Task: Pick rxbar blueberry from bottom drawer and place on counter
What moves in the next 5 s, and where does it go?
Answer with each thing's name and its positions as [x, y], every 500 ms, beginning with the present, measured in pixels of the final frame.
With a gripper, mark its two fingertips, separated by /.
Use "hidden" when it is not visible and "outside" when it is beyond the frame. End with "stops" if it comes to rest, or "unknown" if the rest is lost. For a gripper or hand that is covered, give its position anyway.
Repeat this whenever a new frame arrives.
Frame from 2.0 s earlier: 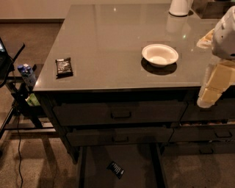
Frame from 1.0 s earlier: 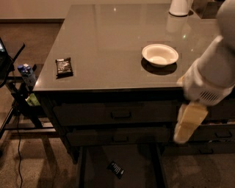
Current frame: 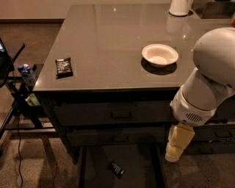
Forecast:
robot gripper: [171, 160]/[171, 105] [164, 174]/[169, 128] [158, 187]/[166, 151] [155, 187]/[165, 158] [152, 187]/[163, 164] [149, 187]/[160, 168] [146, 187]/[157, 172] [133, 187]/[143, 175] [130, 187]/[141, 174] [124, 187]/[137, 171] [123, 187]/[136, 173]

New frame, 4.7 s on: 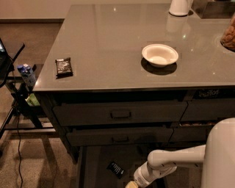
robot gripper: [124, 187]/[137, 171] [123, 187]/[135, 173] [120, 187]/[133, 172] [115, 187]/[129, 170] [110, 187]/[125, 169] [107, 187]/[122, 168] [105, 186]/[121, 166] [105, 184]/[120, 164] [104, 183]/[121, 163] [103, 181]/[121, 161] [104, 180]/[122, 161]

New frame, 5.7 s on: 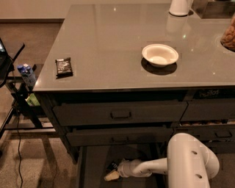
robot gripper: [105, 179]/[123, 160] [107, 182]/[125, 162] [108, 185]/[126, 163] [109, 186]/[127, 164] [109, 185]/[127, 163] [109, 184]/[127, 163] [112, 179]/[125, 163] [114, 175]/[125, 163] [115, 174]/[124, 163] [114, 174]/[122, 165] [115, 175]/[122, 167]

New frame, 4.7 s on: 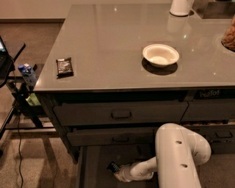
blue rxbar blueberry snack bar: [116, 169] [116, 170] [116, 170] [118, 168] [119, 168] [121, 167] [123, 166] [124, 165] [124, 164] [124, 160] [124, 155]
robot gripper: [114, 174]/[121, 166] [114, 175]/[121, 167] [114, 175]/[121, 167] [117, 174]/[123, 166] [118, 173]/[125, 166] [120, 172]/[127, 165] [122, 171]/[130, 163] [123, 171]/[130, 163] [123, 170]/[130, 162] [123, 167]/[131, 158] [123, 162]/[131, 153]

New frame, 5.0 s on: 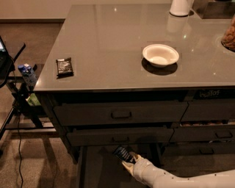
blue rxbar blueberry snack bar: [124, 155] [124, 154] [124, 149] [124, 142] [123, 140] [124, 136] [125, 130] [126, 125] [127, 119] [131, 115] [135, 111]
robot gripper: [123, 162]/[131, 153] [122, 160]/[130, 151] [122, 156]/[131, 146] [122, 149]/[131, 139] [122, 147]/[131, 136] [122, 143]/[131, 132] [124, 137]/[133, 126] [125, 133]/[134, 122] [126, 129]/[136, 117] [130, 124]/[140, 112] [133, 120]/[144, 108]

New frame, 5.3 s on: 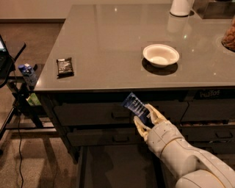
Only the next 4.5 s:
blue rxbar blueberry snack bar: [137, 108] [137, 97] [134, 88] [131, 80] [127, 72] [125, 68] [119, 64] [112, 62] [105, 62] [106, 63]
robot gripper: [136, 117]/[146, 105] [134, 107]/[146, 95] [132, 98]/[145, 86] [129, 90]/[142, 78] [126, 83]/[139, 69] [124, 78]/[136, 66] [118, 75]/[130, 61] [111, 72]/[122, 58] [105, 71]/[115, 58] [105, 71]/[114, 58]

